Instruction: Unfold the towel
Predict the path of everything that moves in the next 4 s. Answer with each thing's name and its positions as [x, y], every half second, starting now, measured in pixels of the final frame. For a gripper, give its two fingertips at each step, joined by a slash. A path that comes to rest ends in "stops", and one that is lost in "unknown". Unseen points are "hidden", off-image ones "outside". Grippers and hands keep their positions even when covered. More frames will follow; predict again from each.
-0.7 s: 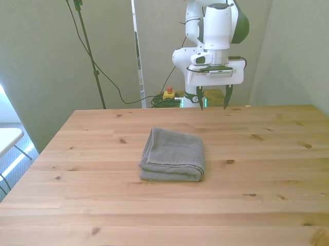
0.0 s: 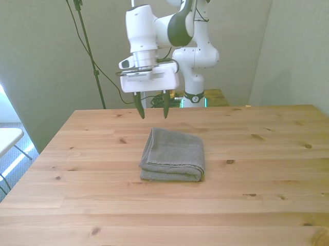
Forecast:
gray towel: [173, 155] [173, 155] [173, 155] [173, 155] [175, 152] [190, 154] [205, 158] [206, 161] [206, 161]
robot gripper: [143, 119]/[166, 118] [146, 130]/[167, 129] [149, 141]/[169, 140] [152, 142]/[166, 142] [168, 126]/[175, 126] [205, 127]/[209, 125] [241, 133]/[244, 128] [231, 137]/[239, 129] [203, 126]/[221, 118]

